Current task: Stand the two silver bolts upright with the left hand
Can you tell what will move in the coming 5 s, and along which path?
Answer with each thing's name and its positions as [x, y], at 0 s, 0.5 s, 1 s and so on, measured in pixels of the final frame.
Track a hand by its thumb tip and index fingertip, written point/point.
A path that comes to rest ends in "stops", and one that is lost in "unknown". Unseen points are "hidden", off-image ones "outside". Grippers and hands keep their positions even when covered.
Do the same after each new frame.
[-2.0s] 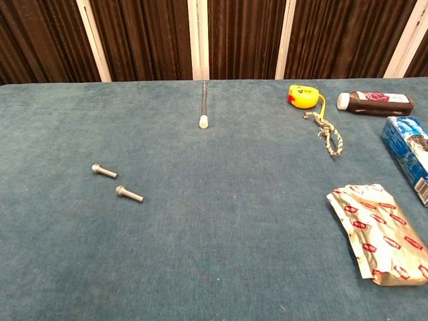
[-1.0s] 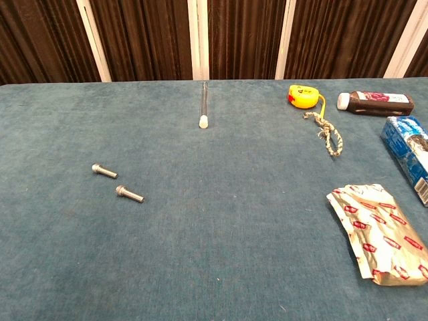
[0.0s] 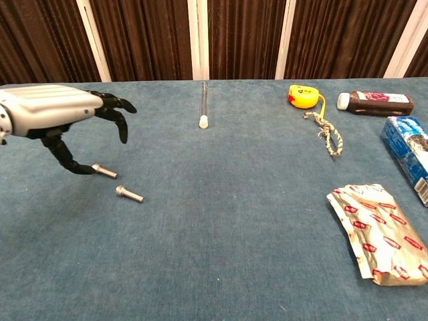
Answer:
silver bolt: [129, 194] [129, 194] [129, 194] [129, 194] [129, 194] [129, 194] [132, 193] [137, 189] [140, 175] [145, 173] [157, 177]
left robot hand: [94, 171]/[124, 143] [118, 197]/[142, 175] [129, 205]/[148, 186] [134, 205]/[146, 191] [136, 204]/[144, 193] [137, 203]/[141, 197] [138, 200]/[142, 195] [134, 189]/[138, 182] [136, 173]/[138, 165] [142, 171]/[144, 163] [154, 173]/[155, 167]

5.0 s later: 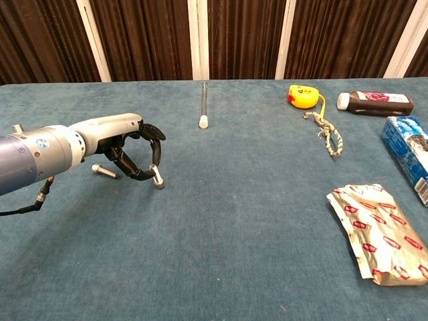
silver bolt: [104, 171] [104, 171] [104, 171] [104, 171] [104, 171] [104, 171] [104, 171] [104, 171] [108, 170] [111, 166] [109, 162]
left robot hand: [154, 173]/[155, 167] [152, 180]/[165, 163] [115, 145]/[132, 122] [65, 159]/[82, 140] [100, 171]/[114, 154] [109, 180]/[120, 168] [110, 179]/[118, 169] [113, 179]/[117, 174] [116, 177]/[119, 173] [113, 167]/[116, 161] [104, 157]/[105, 151]

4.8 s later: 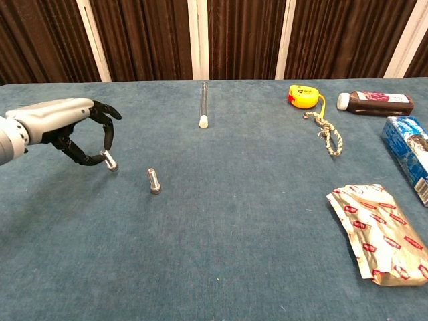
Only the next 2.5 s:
silver bolt: [110, 161] [108, 162] [107, 170] stops
left robot hand: [105, 157]/[107, 150] [102, 158]/[103, 151] [102, 165]/[113, 151] [102, 139]/[126, 102] outside outside

